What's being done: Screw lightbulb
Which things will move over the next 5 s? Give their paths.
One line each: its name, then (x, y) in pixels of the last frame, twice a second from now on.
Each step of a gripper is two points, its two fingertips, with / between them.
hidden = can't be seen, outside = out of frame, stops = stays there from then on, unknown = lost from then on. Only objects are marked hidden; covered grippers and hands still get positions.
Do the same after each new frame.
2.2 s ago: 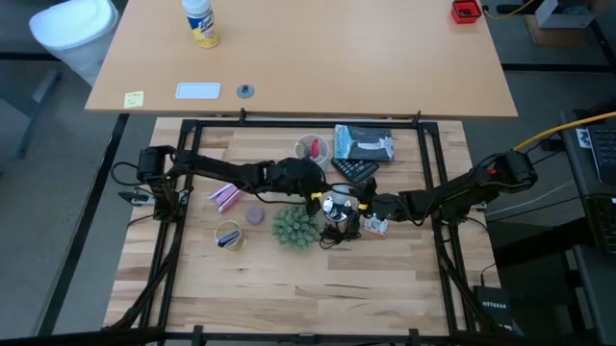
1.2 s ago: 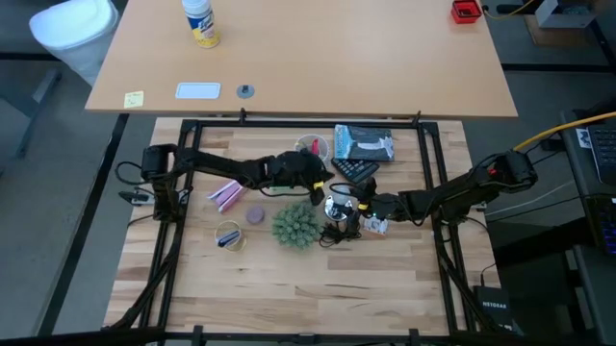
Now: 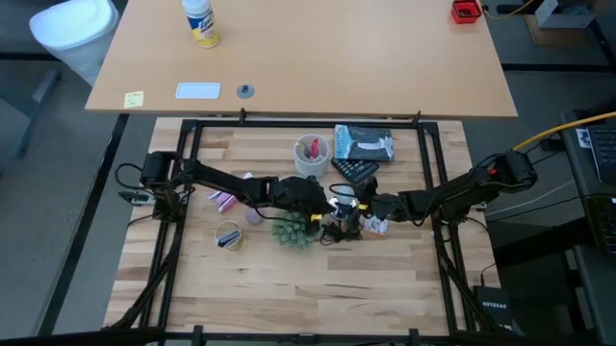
white lightbulb: (344, 196) (343, 195) (344, 192) (345, 188) (347, 184) (349, 179) (345, 185) (346, 185) (350, 177) stops
chrome lamp base with socket: (341, 206) (340, 205) (341, 202) (342, 199) (342, 196) (341, 192) (339, 198) (340, 198) (342, 189) (342, 186) (339, 183)
bundled black power cord: (340, 234) (340, 233) (340, 229) (340, 226) (340, 222) (338, 219) (335, 226) (335, 227) (334, 218) (329, 213) (322, 207)
white pen holder with pens: (312, 156) (312, 156) (312, 156) (312, 156) (312, 156) (311, 154) (310, 148) (307, 139) stops
robot's left gripper: (335, 209)/(335, 210) (331, 213)/(331, 213) (334, 213)/(334, 214) (332, 210)/(332, 210) (343, 200)/(343, 200) (338, 192)/(338, 192) (334, 186)/(334, 187) (330, 184)/(330, 184) (336, 197)/(336, 197) (337, 207)/(337, 207) (331, 195)/(331, 195)
robot's right gripper: (335, 202)/(342, 190) (335, 200)/(341, 190) (335, 198)/(341, 188) (335, 196)/(341, 187) (338, 186)/(346, 178) (341, 178)/(349, 173) (336, 190)/(342, 184) (337, 189)/(343, 182) (342, 180)/(350, 174) stops

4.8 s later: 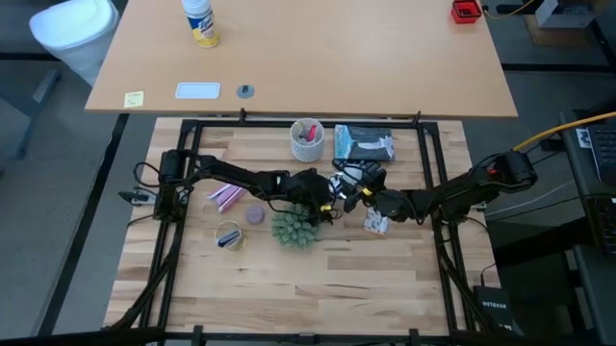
white lightbulb: (350, 175) (350, 176) (341, 181) (331, 187) (326, 188) (326, 188) (327, 188) (331, 200) (334, 212) (331, 256) (321, 265)
chrome lamp base with socket: (340, 185) (338, 182) (334, 190) (329, 200) stops
bundled black power cord: (324, 210) (318, 203) (311, 196) (305, 191) (304, 190) (304, 185) (306, 184) stops
robot's left gripper: (332, 199)/(332, 199) (329, 191)/(329, 191) (325, 185)/(325, 185) (325, 175)/(325, 175) (324, 177)/(324, 177) (318, 165)/(318, 165) (321, 177)/(321, 177) (320, 184)/(320, 184) (321, 194)/(321, 194) stops
robot's right gripper: (340, 179)/(347, 174) (340, 182)/(347, 176) (340, 185)/(347, 178) (336, 193)/(342, 186) (336, 194)/(342, 186) (336, 194)/(342, 186) (334, 196)/(339, 188) (336, 186)/(342, 179) (338, 181)/(345, 175) (337, 183)/(343, 176) (350, 207)/(348, 198)

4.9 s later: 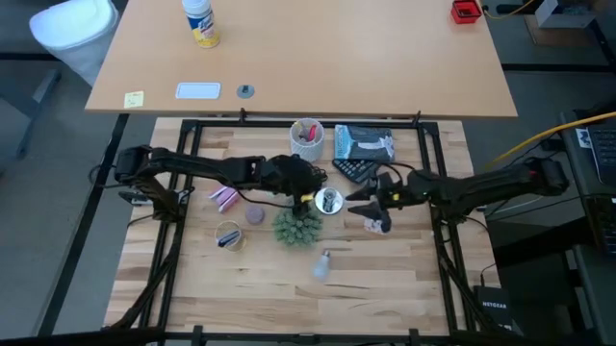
white lightbulb: (321, 265) (317, 263) (320, 265) (329, 266) (339, 267) (337, 267) (327, 267) (322, 266) (325, 267) (333, 267) (341, 267)
robot's left gripper: (319, 189)/(319, 189) (304, 190)/(304, 191) (268, 176)/(268, 176) (261, 175)/(261, 175) (247, 183)/(247, 183) (245, 190)/(245, 191) (246, 198)/(246, 198) (243, 206)/(243, 206) (240, 199)/(240, 199) stops
robot's right gripper: (347, 207)/(346, 198) (353, 208)/(351, 202) (386, 183)/(386, 183) (391, 184)/(391, 183) (387, 187)/(387, 186) (379, 194)/(379, 193) stops

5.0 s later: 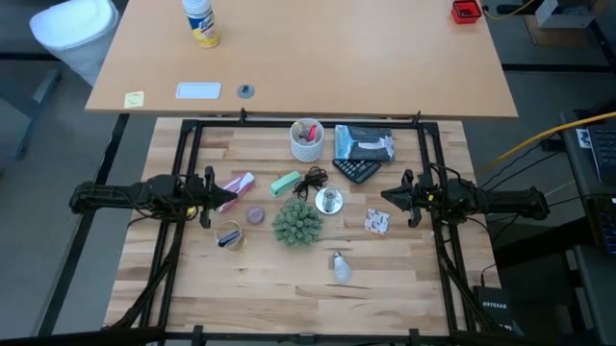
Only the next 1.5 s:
white lightbulb: (341, 267) (336, 268) (329, 268) (326, 268)

